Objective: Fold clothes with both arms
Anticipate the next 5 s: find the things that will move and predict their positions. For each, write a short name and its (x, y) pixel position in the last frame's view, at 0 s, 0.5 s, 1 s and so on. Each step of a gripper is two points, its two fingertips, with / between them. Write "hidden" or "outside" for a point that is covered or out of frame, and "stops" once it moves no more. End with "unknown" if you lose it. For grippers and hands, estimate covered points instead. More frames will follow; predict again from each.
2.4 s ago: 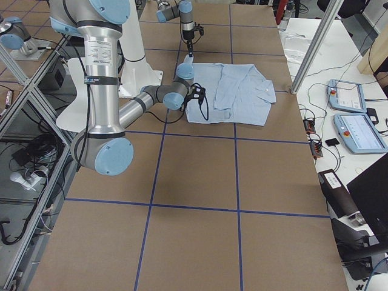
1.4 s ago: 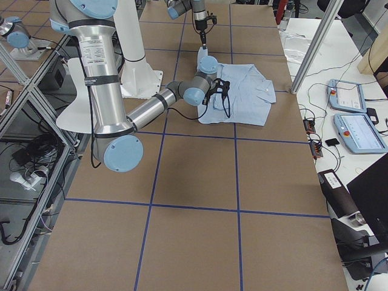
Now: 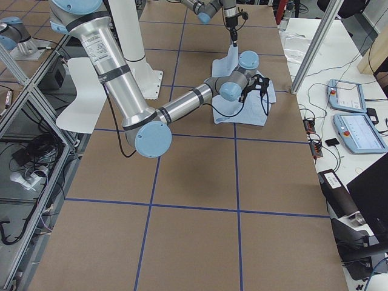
robot's left gripper: (235, 47)/(235, 47) (244, 53)/(244, 53) (247, 56)/(247, 56) (247, 58)/(247, 58) (248, 58)/(248, 58) (249, 58)/(249, 58) (249, 58)/(249, 58) (249, 58)/(249, 58) (249, 54)/(252, 57) stops
robot's right gripper: (243, 99)/(243, 99) (252, 101)/(252, 101) (256, 105)/(256, 105) (258, 106)/(258, 106) (259, 108)/(259, 108) (259, 110)/(259, 110) (259, 109)/(259, 110) (260, 107)/(259, 111) (261, 102)/(256, 114) (243, 105)/(238, 118) (231, 111)/(227, 123)

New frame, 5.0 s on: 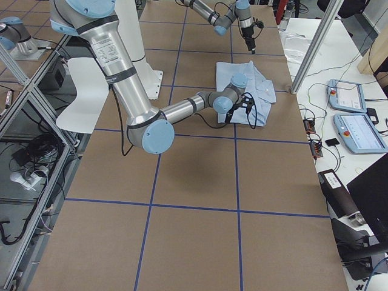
light blue shirt: (244, 94) (244, 94) (244, 94) (240, 96) (235, 99) (224, 102) (204, 105) (187, 108) stops
robot's left gripper: (250, 51)/(253, 55) (250, 51)/(253, 54) (250, 51)/(253, 54) (250, 51)/(253, 54) (250, 50)/(254, 53) (249, 49)/(253, 52) (249, 49)/(252, 52) (248, 49)/(251, 52) (237, 52)/(240, 54) (210, 64)/(214, 66) (199, 72)/(203, 76)
robot's right gripper: (231, 111)/(227, 123) (227, 114)/(223, 125) (224, 116)/(222, 124) (222, 118)/(222, 119) (211, 116)/(211, 116) (185, 111)/(185, 111) (153, 98)/(153, 98) (145, 91)/(145, 96) (168, 80)/(168, 95) (187, 78)/(186, 93) (191, 79)/(190, 95)

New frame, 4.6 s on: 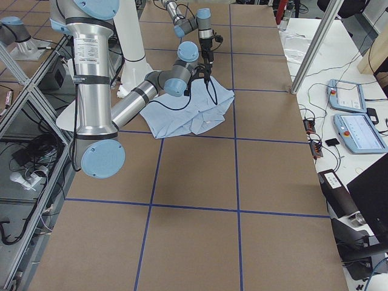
light blue shirt: (187, 108) (187, 108) (187, 108) (187, 108) (187, 108) (187, 108) (191, 105) (198, 100) (208, 95) (218, 91) (223, 90)
robot's left gripper: (207, 65)/(211, 68) (199, 73)/(203, 76) (201, 74)/(205, 78) (202, 75)/(206, 78) (204, 75)/(207, 78) (205, 77)/(207, 79) (209, 77)/(209, 77) (222, 69)/(222, 69) (239, 70)/(239, 70) (254, 69)/(254, 69) (259, 68)/(259, 68)
robot's right gripper: (189, 78)/(187, 93) (192, 79)/(190, 95) (192, 80)/(190, 95) (192, 80)/(190, 96) (192, 81)/(191, 97) (192, 81)/(191, 97) (193, 82)/(191, 97) (194, 82)/(193, 97) (197, 81)/(195, 96) (199, 82)/(198, 97) (201, 82)/(199, 97)

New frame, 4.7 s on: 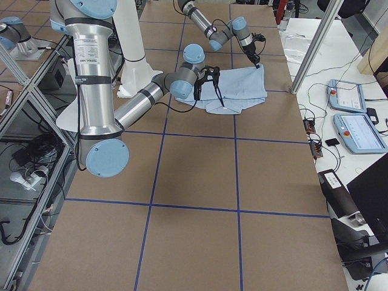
robot's left gripper: (257, 68)/(257, 68) (259, 68)/(259, 68) (252, 63)/(256, 66) (241, 51)/(245, 55) (233, 43)/(235, 47) stops
robot's right gripper: (200, 82)/(199, 98) (202, 81)/(201, 97) (202, 84)/(201, 99) (199, 81)/(199, 95) (196, 81)/(198, 91) (190, 87)/(194, 95) (189, 90)/(193, 98) (189, 93)/(194, 100) (189, 95)/(194, 102) (192, 98)/(197, 105) (198, 105)/(203, 112)

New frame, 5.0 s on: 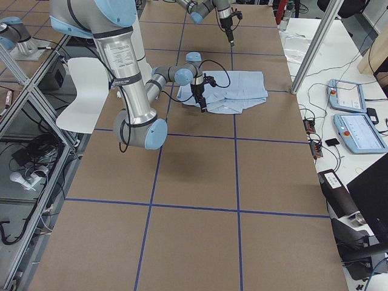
robot's left gripper: (230, 43)/(232, 47) (230, 43)/(232, 47) (230, 43)/(232, 47) (230, 43)/(232, 47) (230, 43)/(232, 47) (230, 43)/(232, 47) (230, 43)/(232, 47) (229, 44)/(231, 47) (228, 44)/(230, 47) (213, 53)/(215, 55) (194, 65)/(197, 68)
robot's right gripper: (198, 105)/(203, 112) (198, 113)/(204, 121) (210, 99)/(215, 106) (219, 93)/(224, 100) (220, 94)/(225, 102) (220, 97)/(226, 104) (225, 106)/(232, 113) (235, 115)/(243, 123) (236, 103)/(244, 112) (223, 98)/(228, 110) (213, 95)/(216, 107)

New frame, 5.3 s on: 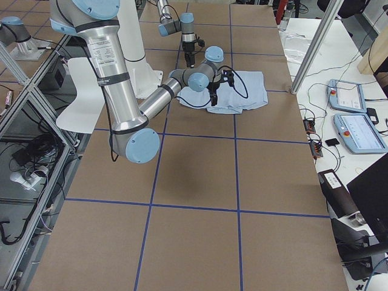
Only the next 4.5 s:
robot's left gripper: (188, 68)/(192, 71) (184, 71)/(187, 74) (184, 71)/(187, 74) (183, 71)/(186, 74) stops
robot's right gripper: (210, 93)/(213, 105) (208, 91)/(210, 104) (208, 91)/(210, 104) (208, 91)/(210, 104) (208, 91)/(210, 104) (207, 91)/(210, 104) (208, 91)/(210, 104) (208, 92)/(210, 105) (207, 92)/(209, 104) (200, 87)/(199, 99)

